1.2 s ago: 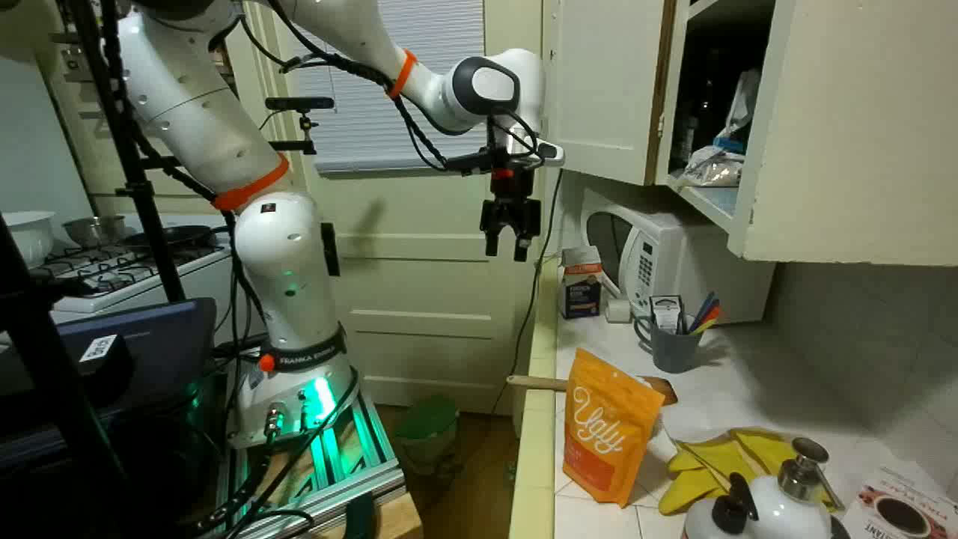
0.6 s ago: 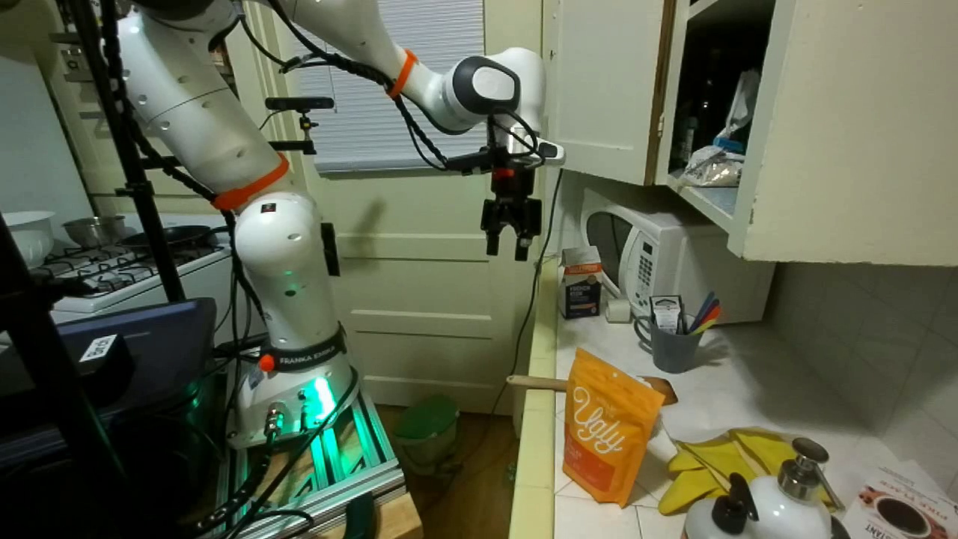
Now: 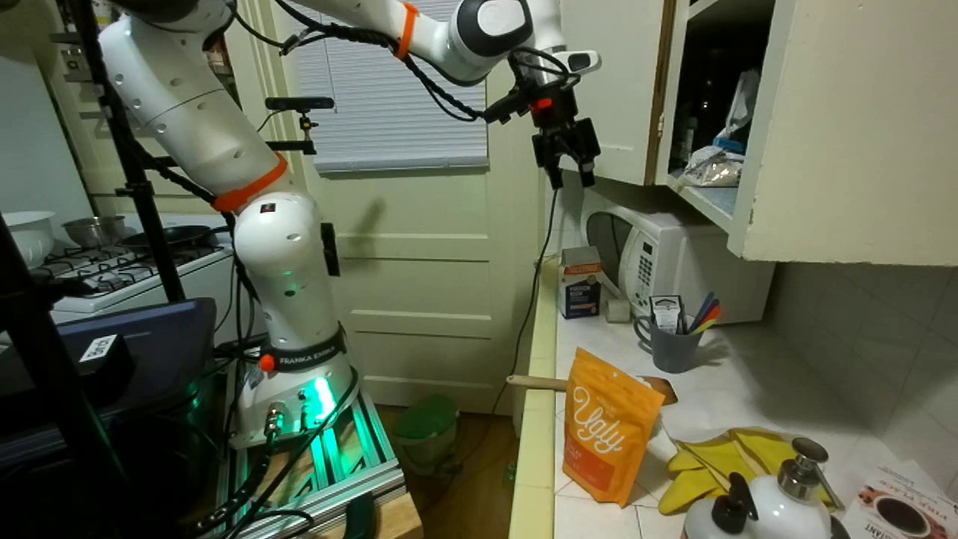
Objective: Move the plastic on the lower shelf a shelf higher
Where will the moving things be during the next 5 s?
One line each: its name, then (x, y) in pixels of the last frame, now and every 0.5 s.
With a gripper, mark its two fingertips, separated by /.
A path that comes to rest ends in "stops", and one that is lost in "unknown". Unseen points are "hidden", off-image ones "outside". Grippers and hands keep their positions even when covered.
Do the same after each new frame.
clear plastic bag with blue clip: (723, 148) (723, 148) (723, 148) (723, 148) (723, 148) (723, 148) (723, 145) (653, 113) (587, 55) (555, 3) hidden
gripper: (589, 186)/(560, 189) (618, 133)/(597, 135) (639, 127)/(614, 130) (697, 137)/(666, 139) (721, 142)/(687, 145) (711, 166)/(696, 166) (707, 154)/(706, 154) (637, 135)/(635, 135) (567, 60)/(566, 61) outside outside

